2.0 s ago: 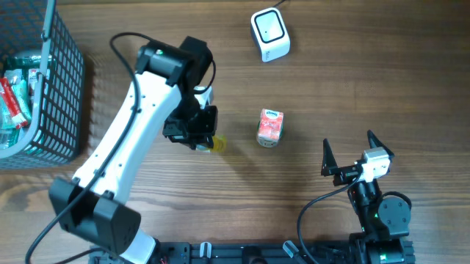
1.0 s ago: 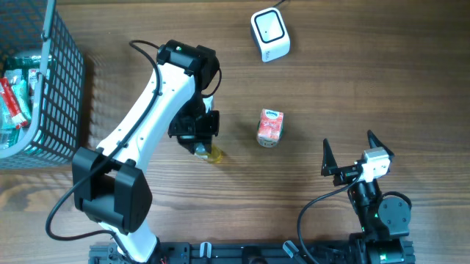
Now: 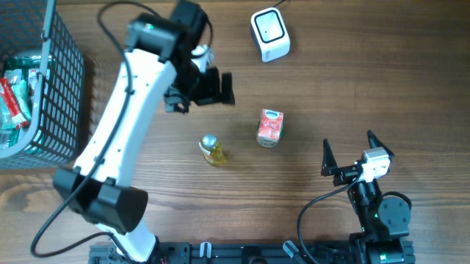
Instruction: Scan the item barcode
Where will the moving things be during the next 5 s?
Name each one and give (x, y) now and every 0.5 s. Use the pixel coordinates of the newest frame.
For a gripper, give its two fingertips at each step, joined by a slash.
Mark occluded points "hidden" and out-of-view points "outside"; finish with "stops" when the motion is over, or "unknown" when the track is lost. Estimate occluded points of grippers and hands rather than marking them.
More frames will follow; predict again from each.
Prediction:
small yellow bottle with silver cap: (212, 150) (212, 150) (212, 150) (213, 150) (216, 149) (219, 148) (235, 131) (244, 133) (248, 135) (243, 126) (236, 82)
robot's left gripper: (192, 109)/(231, 102) (167, 105)/(202, 82) (190, 140)/(220, 118) (199, 153)/(226, 135) (208, 151)/(226, 139) (215, 145)/(223, 141) (228, 124)/(237, 122) (238, 127)/(247, 126) (243, 130)/(252, 129) (237, 127)/(246, 127) (219, 71)/(229, 70)

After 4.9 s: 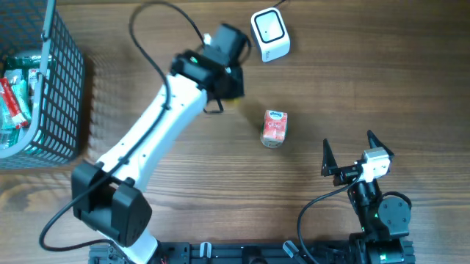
small yellow bottle with silver cap: (231, 92) (256, 45) hidden hidden hidden hidden (240, 121) (249, 146) (253, 153) stops
robot's left gripper: (222, 84)/(231, 83) (250, 47)/(260, 47) (308, 91)/(317, 93) (318, 121)/(327, 124) (303, 89)/(312, 90) (265, 81)/(274, 81) (236, 115)/(244, 116) (247, 138)/(256, 138) (245, 145)/(263, 145) (237, 122)/(265, 119) (116, 47)/(159, 27)

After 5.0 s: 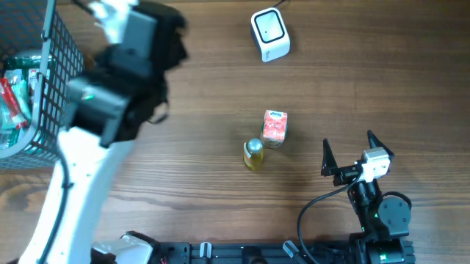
green 3M gloves package: (16, 103) hidden (16, 103) (16, 103) (16, 103) (16, 103) (16, 103) (16, 103) (16, 103) (16, 103) (3, 90)
robot's left gripper: (116, 47)/(159, 27) outside outside outside/(4, 77) outside/(35, 94) (15, 109)/(41, 99) (18, 108)/(51, 97) (22, 113)/(55, 102) (22, 112)/(49, 103) (30, 108)/(34, 107) outside

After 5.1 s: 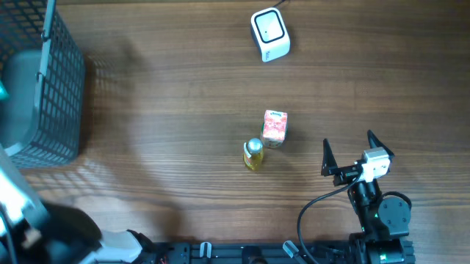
green 3M gloves package: (1, 88) (64, 58) (165, 92) (185, 119) (187, 122) stops
red coffee stick sachet: hidden hidden hidden (188, 114) (211, 115) (221, 116) stops
robot's left gripper: outside (64, 40)/(69, 39) (169, 98)/(173, 97) (183, 120)/(187, 119) (184, 126)/(213, 119) (173, 130)/(205, 124) (121, 108)/(156, 91) (95, 114)/(128, 93) stops

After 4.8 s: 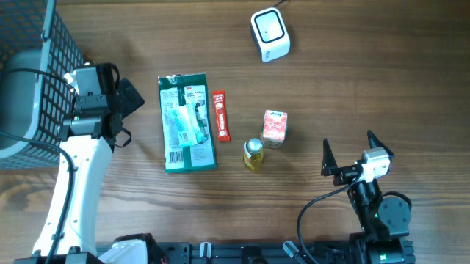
pink tissue pack: (275, 126) (275, 126) (275, 126) (275, 126) (275, 126) (275, 126) (275, 126) (275, 126) (275, 126) (275, 126) (270, 117)
robot's right gripper: (326, 140)/(366, 132) (326, 140)/(366, 132) (323, 143)/(360, 137) (348, 134)/(392, 133) (324, 110)/(334, 112) (284, 116)/(299, 119) (277, 120)/(291, 123) (276, 126)/(289, 128) (277, 127)/(289, 128) (278, 127)/(289, 128) (281, 130)/(282, 130)

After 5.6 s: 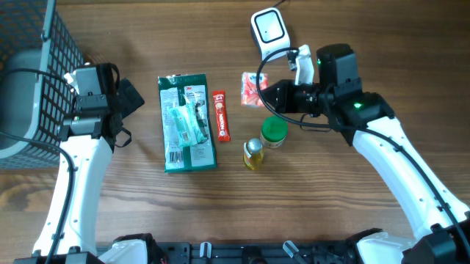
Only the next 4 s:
pink tissue pack: (254, 89) (241, 105) (254, 111) (261, 109) stops
jar with green lid: (273, 133) (273, 133) (273, 133) (273, 133) (283, 134) (298, 135) (299, 136) (296, 131) (293, 127)
robot's right gripper: (261, 93)/(261, 93) (221, 108)/(231, 106) (243, 99)/(259, 97) (264, 115)/(289, 117) (265, 125)/(285, 126) (291, 129)/(312, 127) (288, 130)/(309, 125) (285, 122)/(305, 117) (279, 121)/(313, 114)

